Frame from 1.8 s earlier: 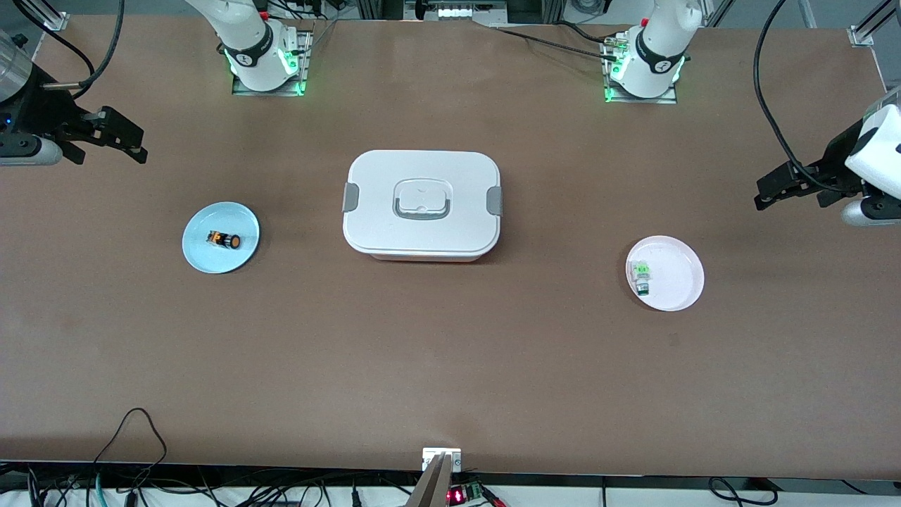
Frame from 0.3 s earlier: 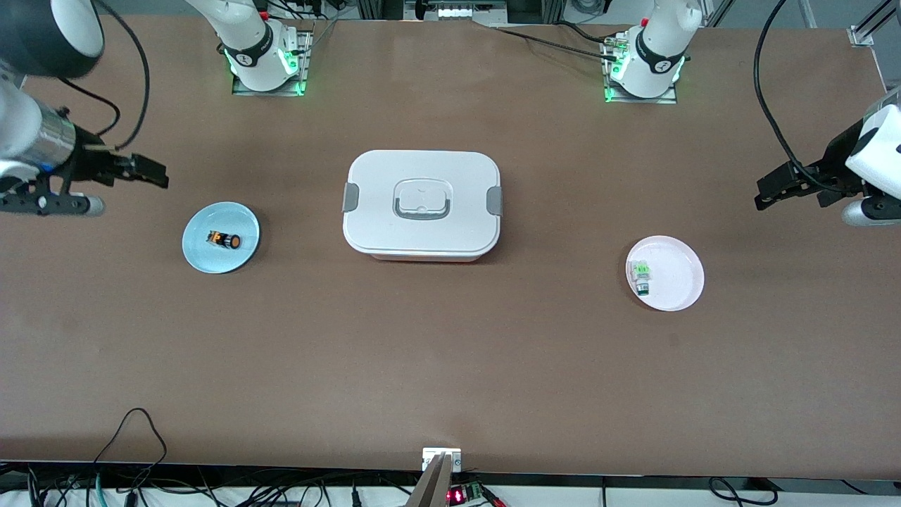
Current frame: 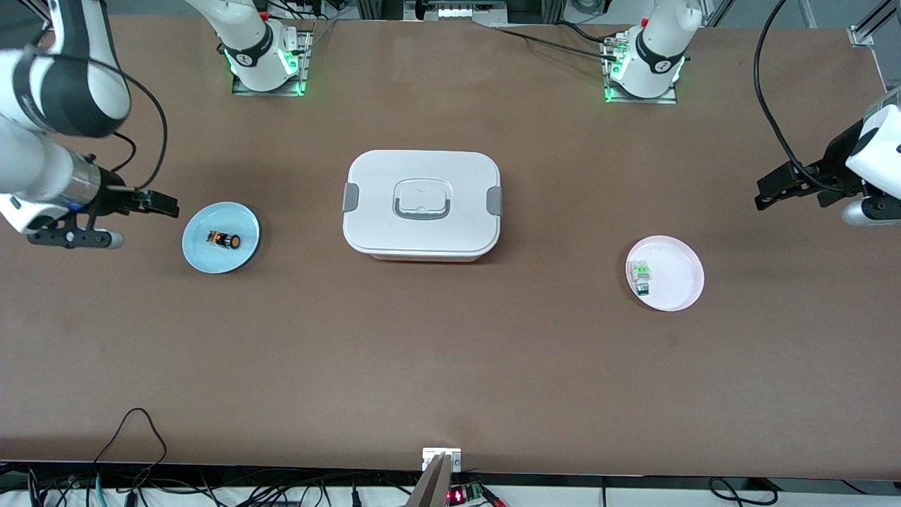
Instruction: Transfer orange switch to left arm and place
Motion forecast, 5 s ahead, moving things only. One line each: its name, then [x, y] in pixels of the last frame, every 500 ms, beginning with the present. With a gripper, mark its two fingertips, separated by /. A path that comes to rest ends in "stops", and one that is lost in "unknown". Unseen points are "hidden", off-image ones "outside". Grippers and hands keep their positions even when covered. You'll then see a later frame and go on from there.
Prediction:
orange and black switch: [224, 239] [224, 239] [224, 239] [224, 239] [224, 239] [227, 243] [240, 247] [295, 236] [352, 220] [418, 194] [478, 159]
robot's left gripper: [760, 204]/[816, 202] [760, 204]/[816, 201] [760, 204]/[816, 201] [761, 204]/[816, 201] [760, 204]/[816, 201] [760, 203]/[816, 201] [760, 202]/[815, 200] [758, 202]/[814, 199] [726, 195]/[772, 198] [695, 201]/[721, 207] [641, 173]/[664, 184]
robot's right gripper: [130, 211]/[175, 213] [172, 230]/[211, 231] [195, 237]/[231, 237] [202, 237]/[237, 237] [207, 238]/[235, 237] [197, 250]/[225, 246] [220, 252]/[250, 241] [276, 250]/[301, 227] [338, 233]/[362, 200] [407, 216]/[434, 178] [468, 181]/[498, 140]

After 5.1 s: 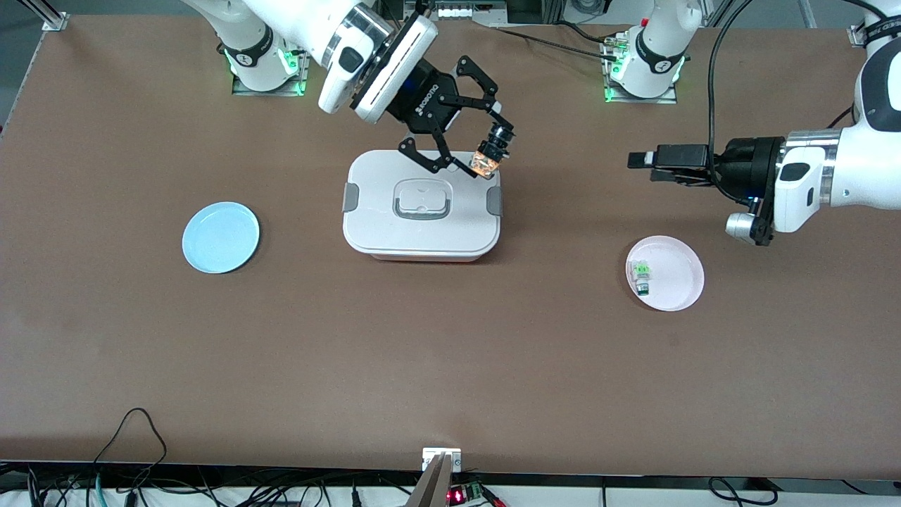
orange and black switch: [491, 151] [513, 131] [532, 114] [532, 114] [532, 114] [532, 115] [536, 118] [561, 150] [591, 186] [623, 217] [653, 245]
robot's left gripper: [634, 162]/[654, 175] [595, 162]/[598, 164] [572, 151]/[578, 146] [565, 131]/[573, 128] [533, 123]/[544, 122] [528, 123]/[533, 123] [530, 124]/[535, 124] [558, 157]/[563, 154] [582, 192]/[591, 189] [623, 222]/[635, 219] [644, 251]/[656, 251]
robot's right gripper: [476, 176]/[507, 134] [502, 158]/[536, 116] [517, 139]/[552, 96] [517, 140]/[551, 96] [517, 140]/[551, 96] [518, 140]/[552, 96] [513, 141]/[553, 91] [509, 143]/[553, 87] [458, 207]/[498, 164] [338, 228]/[374, 192] [221, 233]/[263, 210]

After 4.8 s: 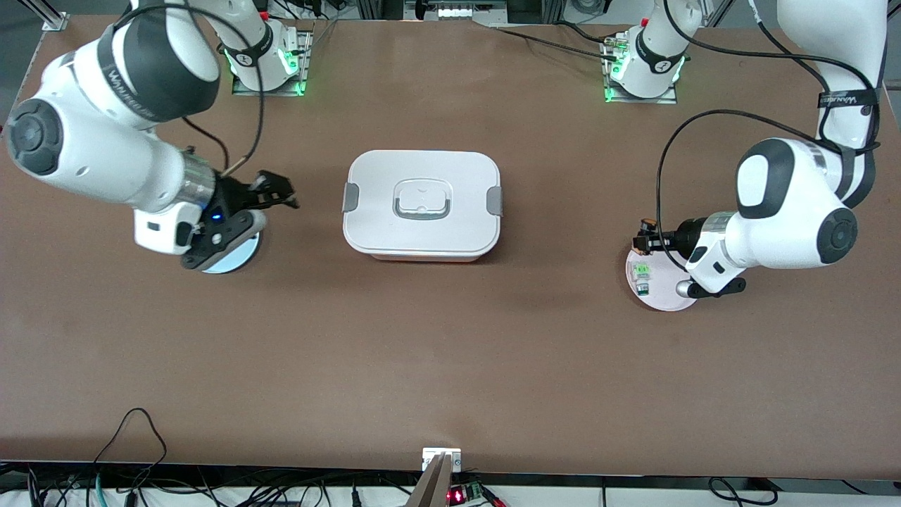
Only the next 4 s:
orange and black switch: [645, 237] [671, 263] stops
robot's left gripper: [637, 241]/[650, 240] [666, 267]/[679, 268] [664, 277]/[677, 277] [664, 275]/[677, 276] [658, 271]/[690, 272] [673, 255]/[709, 257] [723, 230]/[767, 234] [806, 193]/[865, 196] [792, 192]/[850, 196]
robot's right gripper: [255, 233]/[294, 205] [180, 211]/[230, 201] [132, 183]/[185, 180] [106, 162]/[160, 162] [106, 155]/[160, 155] [104, 156]/[159, 155] [96, 155]/[153, 154] stops

